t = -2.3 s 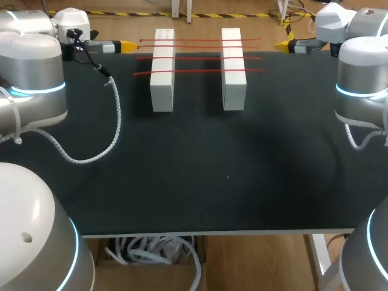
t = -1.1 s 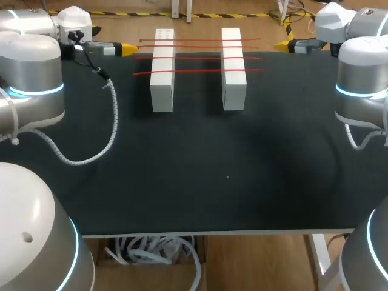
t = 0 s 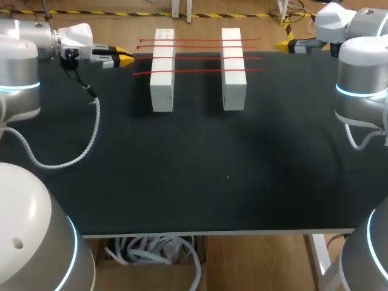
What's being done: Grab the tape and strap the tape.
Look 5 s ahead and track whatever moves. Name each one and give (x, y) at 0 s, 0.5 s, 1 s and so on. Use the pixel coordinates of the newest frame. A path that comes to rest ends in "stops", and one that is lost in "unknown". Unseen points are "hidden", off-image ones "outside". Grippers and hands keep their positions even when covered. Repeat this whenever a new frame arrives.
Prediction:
red cable tie: (198, 71) (198, 71) (198, 71) (198, 71) (197, 71) (197, 71) (197, 70) (197, 64) (196, 50) (195, 37) (195, 26)
robot's left gripper: (128, 56) (132, 61) (137, 68) (136, 73) (132, 73) (134, 73) (134, 72) (133, 59) (134, 43) (136, 22) (137, 13)

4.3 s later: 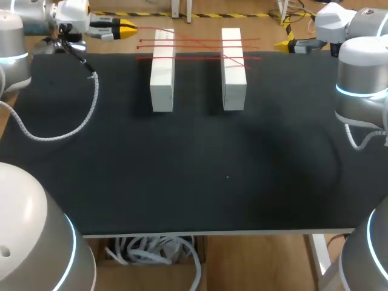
red cable tie: (195, 41) (195, 30) (195, 19) (200, 8) (211, 4) (220, 3) (227, 2) (227, 5) (224, 6) (219, 8) (220, 8)
robot's left gripper: (132, 28) (138, 19) (135, 7) outside outside outside outside outside (161, 0) stops

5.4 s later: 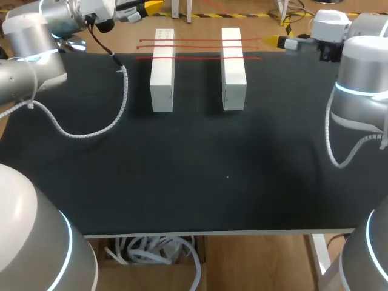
robot's right gripper: (281, 39) (279, 40) (268, 45) (270, 46) (275, 34) (275, 41) (277, 35) (276, 34) (275, 34) (265, 33) (270, 37)

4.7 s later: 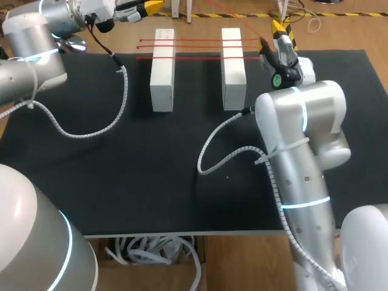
red cable tie: (219, 7) (219, 6) (219, 5) (219, 4) (220, 2) (221, 3) (221, 2) (231, 2) (238, 4) (235, 8) (224, 13)
robot's left gripper: (158, 0) (158, 0) (158, 0) (158, 0) (158, 0) (158, 0) (156, 2) outside outside outside outside
robot's right gripper: (267, 34) (271, 38) (269, 38) (261, 30) stops

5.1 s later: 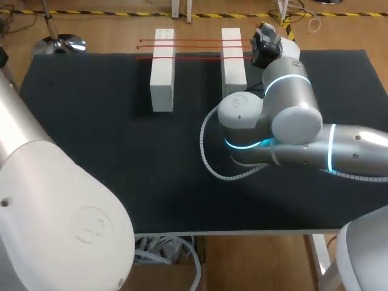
red cable tie: (221, 15) (210, 19) (205, 23) (203, 26) (204, 29) (204, 32) (205, 32) (207, 33) (208, 34) (212, 34) (212, 33)
robot's right gripper: (260, 27) (260, 27) (260, 27) (260, 27) (260, 27) (260, 27) (260, 27) (264, 29) (258, 24) (262, 24) (269, 22)

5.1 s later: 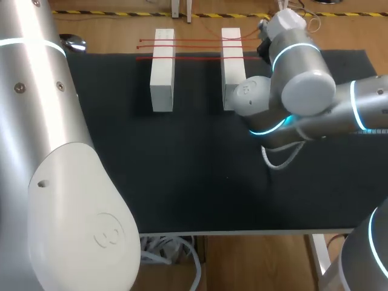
red cable tie: (212, 33) (208, 31) (211, 30) (210, 26) (209, 24) (207, 24) (206, 24) (205, 23) (200, 22) (196, 21) (195, 21)
robot's right gripper: (267, 22) (258, 19) (257, 20) (248, 7) outside outside outside outside outside outside outside

